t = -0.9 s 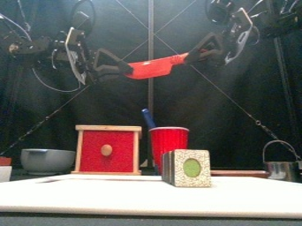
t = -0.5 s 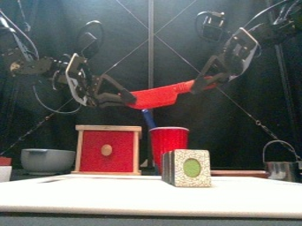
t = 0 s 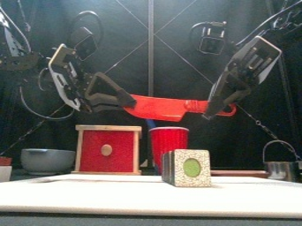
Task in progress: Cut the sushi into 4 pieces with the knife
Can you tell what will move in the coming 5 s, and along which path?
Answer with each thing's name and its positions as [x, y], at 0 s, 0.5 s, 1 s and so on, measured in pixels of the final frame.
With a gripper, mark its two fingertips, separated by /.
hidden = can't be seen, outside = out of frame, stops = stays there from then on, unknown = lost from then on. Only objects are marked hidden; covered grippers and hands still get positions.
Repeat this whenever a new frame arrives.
red plastic knife: [174, 108] [179, 118] [182, 131] [185, 145] [188, 158] [187, 157] [184, 145] [188, 132] [192, 134] [194, 149] [195, 161]
dark green sushi piece: [176, 167] [176, 167] [176, 167] hidden hidden hidden [169, 166] [169, 166] [169, 166] hidden hidden
left gripper: [136, 103]/[134, 105] [141, 119]/[138, 121] [142, 131]/[139, 133] [144, 145]/[141, 147] [145, 160]/[142, 161] [146, 158]/[143, 159] [146, 144]/[143, 146] [147, 133]/[143, 135] [148, 136]/[144, 138] [146, 156]/[143, 158] [147, 170]/[144, 171]
right gripper: [208, 118]/[203, 116] [219, 125]/[215, 123] [223, 138]/[218, 136] [227, 152]/[222, 150] [231, 166]/[226, 164] [228, 165]/[223, 163] [221, 154]/[217, 152] [232, 140]/[226, 138] [238, 146]/[232, 143] [239, 156]/[232, 153] [238, 167]/[232, 164]

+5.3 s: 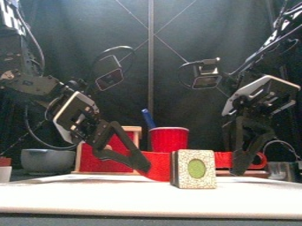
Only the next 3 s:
red plastic knife: [194, 164] [196, 154] [198, 143] [200, 133] [200, 143] [199, 153] [199, 163]
left gripper: [150, 167]/[147, 169] [150, 156]/[147, 158] [150, 145]/[146, 147] [151, 134]/[146, 135] [151, 145]/[147, 147] [151, 157]/[147, 159] [151, 169]/[147, 171]
right gripper: [237, 175]/[231, 172] [243, 166]/[236, 163] [248, 156]/[240, 154] [253, 147]/[245, 144] [250, 156]/[242, 153] [246, 164]/[240, 161] [243, 172]/[237, 170]

